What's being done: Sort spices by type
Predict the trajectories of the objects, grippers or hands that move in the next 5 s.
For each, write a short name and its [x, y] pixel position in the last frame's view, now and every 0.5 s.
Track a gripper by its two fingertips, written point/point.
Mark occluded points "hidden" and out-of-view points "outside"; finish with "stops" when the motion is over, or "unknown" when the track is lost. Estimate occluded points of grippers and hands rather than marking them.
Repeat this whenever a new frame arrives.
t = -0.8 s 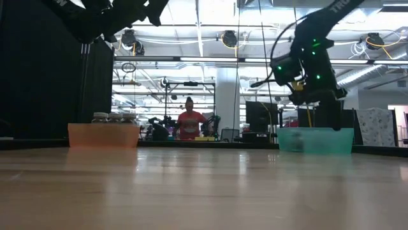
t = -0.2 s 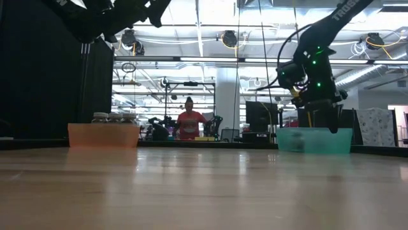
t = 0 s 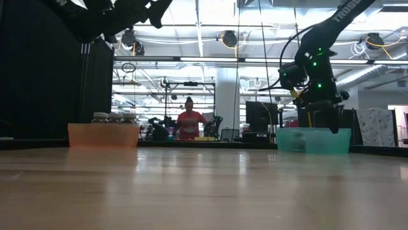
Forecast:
robot's left gripper: outside outside [175, 1]/outside [175, 1]/outside [187, 4]/outside outside outside outside outside outside [90, 9]/outside
robot's right gripper: [335, 132]/[335, 132] [280, 128]/[280, 128] [273, 139]/[273, 139] [282, 135]/[282, 135] [249, 101]/[249, 101] [238, 20]/[238, 20] outside outside outside outside [360, 7]/[360, 7]

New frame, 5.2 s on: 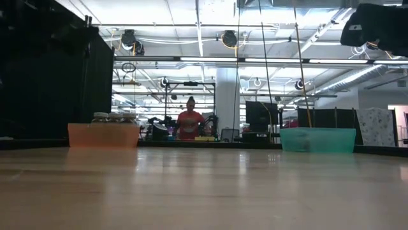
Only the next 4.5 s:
robot's left gripper: [98, 27]/[73, 14] [98, 38]/[73, 26] stops

